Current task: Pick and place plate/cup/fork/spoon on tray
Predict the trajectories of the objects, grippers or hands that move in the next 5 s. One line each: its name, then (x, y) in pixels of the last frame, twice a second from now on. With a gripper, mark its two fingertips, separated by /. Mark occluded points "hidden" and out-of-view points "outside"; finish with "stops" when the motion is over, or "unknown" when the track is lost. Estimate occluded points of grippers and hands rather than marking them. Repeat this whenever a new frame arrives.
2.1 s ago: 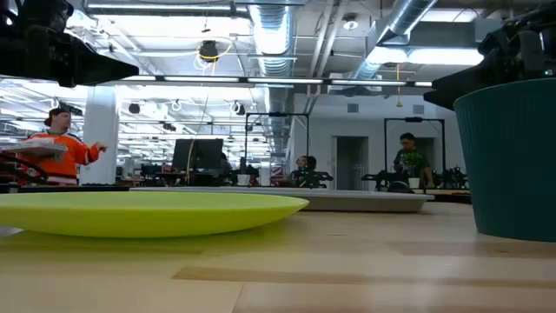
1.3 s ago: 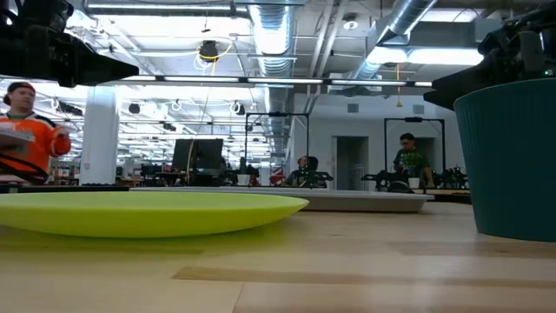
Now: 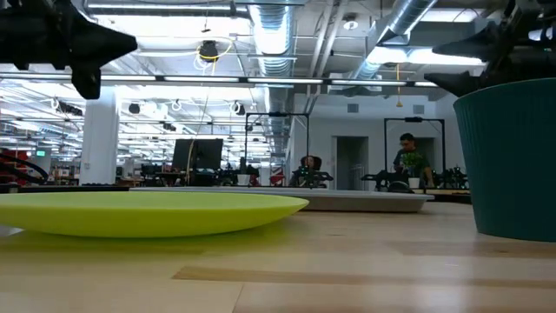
metal fork: hidden hidden hidden hidden hidden hidden hidden (45, 141) (109, 129) (168, 139) (196, 169)
robot's left gripper: (137, 43)/(136, 41) (137, 14)/outside (77, 68)/(88, 36) outside outside outside outside outside (113, 126)/(113, 126) (194, 134)/(194, 134) (208, 181)/(208, 181)
robot's right gripper: (434, 50)/(425, 75) (432, 55)/(424, 81) (428, 61)/(423, 85) (429, 65)/(423, 90) stops

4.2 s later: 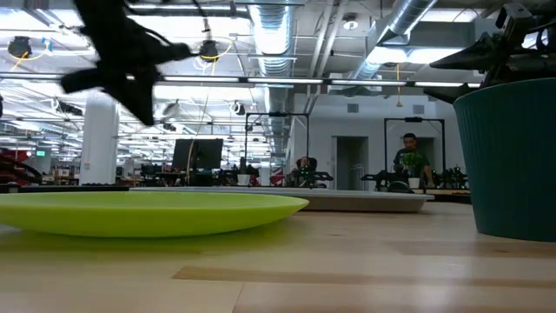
metal fork: (151, 121) (179, 151) (207, 181) (206, 181) (201, 185) (201, 190) stops
robot's left gripper: (155, 126)/(155, 126) (207, 150)/(207, 150) (204, 190)/(204, 190) (204, 189)/(204, 189) (196, 191)/(197, 191) (193, 190)/(202, 189) (166, 130)/(176, 126) (87, 119)/(97, 116) outside/(19, 151) outside outside

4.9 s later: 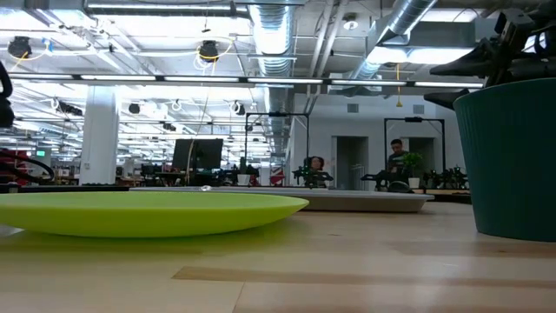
beige spoon: hidden hidden hidden (67, 133) (194, 119) (214, 169) (217, 181) (215, 183) (215, 183) (214, 189) (214, 190)
robot's left gripper: outside outside outside (119, 119)/(122, 118) (201, 120)/(203, 120) (226, 174)/(227, 174) (221, 184)/(224, 184) (219, 184)/(223, 184) (219, 184)/(222, 184) (225, 195)/(229, 195) (222, 196)/(226, 196)

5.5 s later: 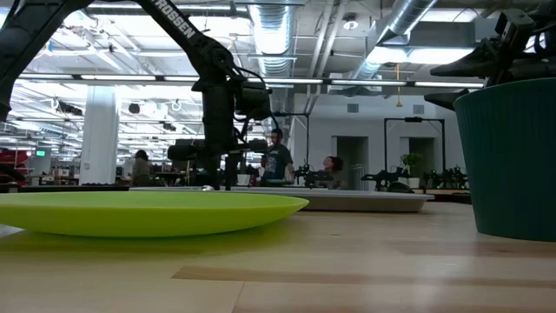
lime green plate: (144, 213) (144, 213) (144, 213) (144, 213) (144, 213) (144, 213) (144, 213) (144, 213) (144, 213) (143, 213) (161, 197)
robot's left gripper: (219, 196)/(225, 196) (225, 191)/(232, 190) (246, 155)/(252, 153) (226, 120)/(232, 119) (141, 73)/(154, 72) (81, 89)/(106, 80) (83, 171)/(115, 155) (74, 197)/(107, 179) (73, 202)/(108, 184) (76, 217)/(109, 200) (80, 215)/(86, 213)

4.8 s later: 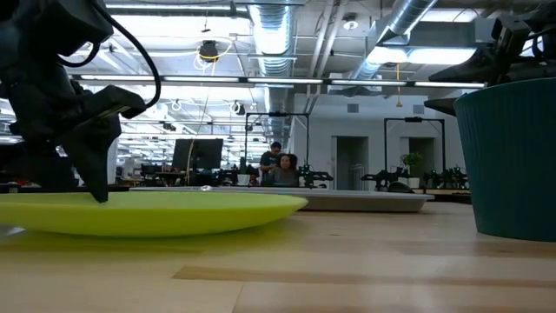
lime green plate: (142, 213) (189, 173) (235, 132) (266, 115) (274, 132) (282, 149) (297, 160) (301, 169) (295, 179) (297, 181) (299, 183)
robot's left gripper: (76, 217)/(95, 209) (87, 211)/(88, 211) (92, 166)/(92, 166) (188, 95)/(189, 95) (237, 109)/(237, 109) (230, 137)/(230, 137) (240, 130)/(240, 130) (245, 151)/(245, 151) (240, 167)/(240, 167) (245, 175)/(245, 175) (242, 176)/(242, 176)

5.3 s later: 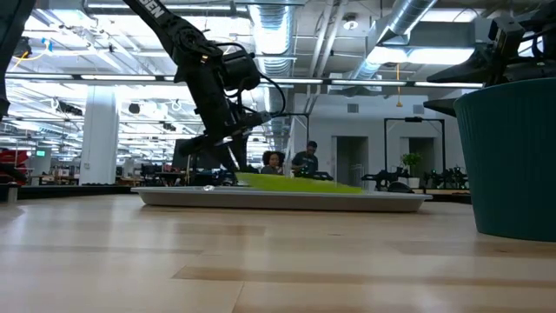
robot's left gripper: (238, 177)/(244, 175) (236, 177)/(252, 172) (249, 160)/(263, 154) (289, 122)/(301, 113) (348, 59)/(360, 39) (364, 30)/(375, 3) (384, 29)/(397, 2) (426, 45)/(445, 16) (442, 52)/(464, 24) (438, 66)/(461, 46) (440, 99)/(465, 85)
robot's right gripper: (427, 81)/(423, 105) (427, 82)/(424, 106) (427, 83)/(424, 107) (431, 81)/(425, 106) (433, 59)/(425, 85) outside outside/(466, 15) outside/(466, 21) outside/(466, 29) outside/(466, 29) (489, 2)/(466, 34)

